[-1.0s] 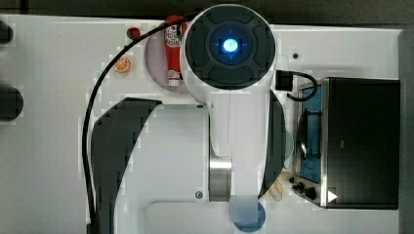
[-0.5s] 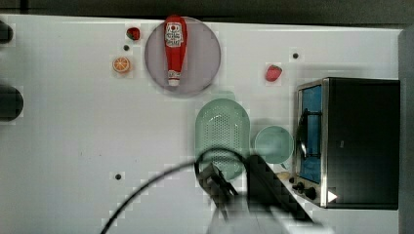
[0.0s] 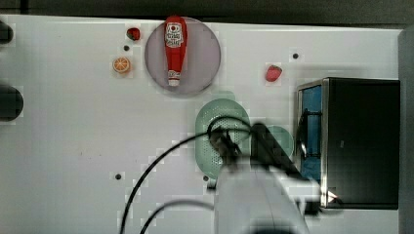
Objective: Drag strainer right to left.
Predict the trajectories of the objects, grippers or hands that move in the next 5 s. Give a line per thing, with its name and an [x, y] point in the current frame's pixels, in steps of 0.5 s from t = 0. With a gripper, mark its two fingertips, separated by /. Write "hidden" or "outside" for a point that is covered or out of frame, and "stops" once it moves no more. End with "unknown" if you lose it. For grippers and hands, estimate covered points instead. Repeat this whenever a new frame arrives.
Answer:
green oval strainer: [223, 139] [223, 139] [223, 139] [223, 139] [218, 139] [200, 140] [179, 138] [152, 140] [150, 136] [130, 137] [114, 139]
gripper: [250, 176]/[224, 140] [227, 179]/[217, 151] [217, 150]/[212, 122] [212, 157]/[210, 131] [195, 155]/[194, 130] [182, 158]/[182, 132] [157, 152]/[156, 126] [143, 157]/[141, 132] [133, 150]/[131, 124] [109, 150]/[109, 124] [83, 154]/[83, 128]

